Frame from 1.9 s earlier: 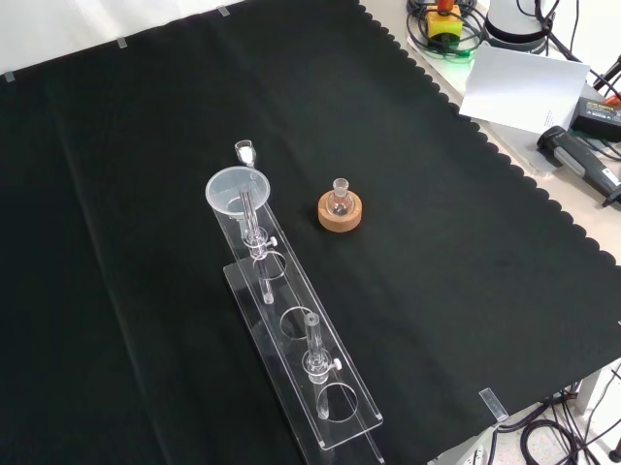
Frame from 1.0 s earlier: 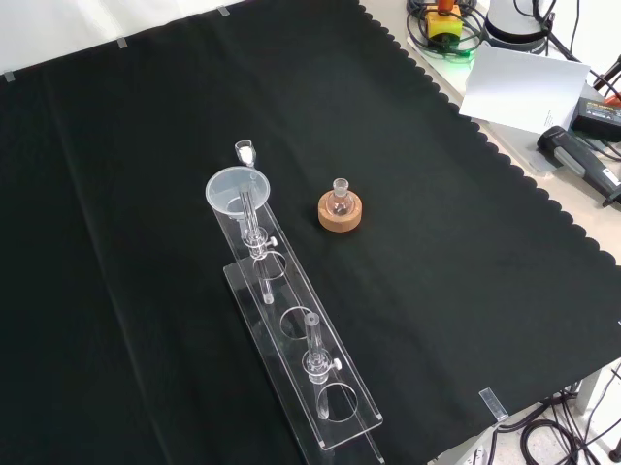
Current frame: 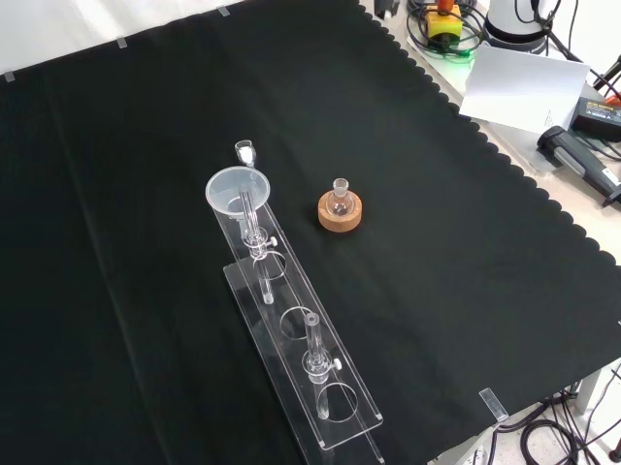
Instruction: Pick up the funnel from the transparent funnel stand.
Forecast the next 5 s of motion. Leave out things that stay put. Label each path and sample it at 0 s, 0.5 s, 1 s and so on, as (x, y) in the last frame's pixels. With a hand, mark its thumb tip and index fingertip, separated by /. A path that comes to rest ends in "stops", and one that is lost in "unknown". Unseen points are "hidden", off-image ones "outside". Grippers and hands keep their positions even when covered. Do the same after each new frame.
white five-fingered robot hand: (385, 17)/(262, 0) (387, 63)/(261, 33) (371, 90)/(245, 65) (352, 112)/(225, 97) (338, 134)/(212, 127) (338, 148)/(217, 153) (333, 157)/(213, 161) (322, 163)/(203, 166) (310, 176)/(192, 181) (299, 186)/(183, 191) (292, 195)/(178, 200)

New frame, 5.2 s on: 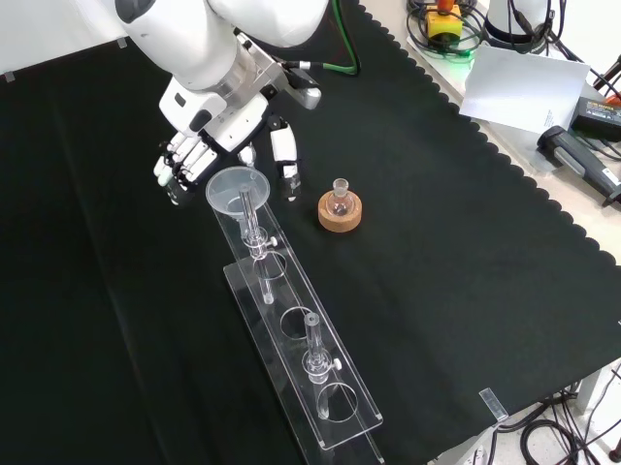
translucent plastic funnel: (239, 196) (239, 196) (239, 196) (239, 196) (240, 196) (244, 194) (242, 193) (243, 189) (241, 181) (242, 166) (243, 145)
white five-fingered robot hand: (291, 199)/(178, 203) (290, 203)/(179, 206) (288, 207)/(180, 209) (287, 210)/(183, 211) (283, 210)/(193, 212) (277, 206)/(195, 210) (271, 203)/(197, 204) (273, 201)/(199, 201) (271, 194)/(198, 190) (272, 179)/(196, 169) (274, 159)/(196, 144)

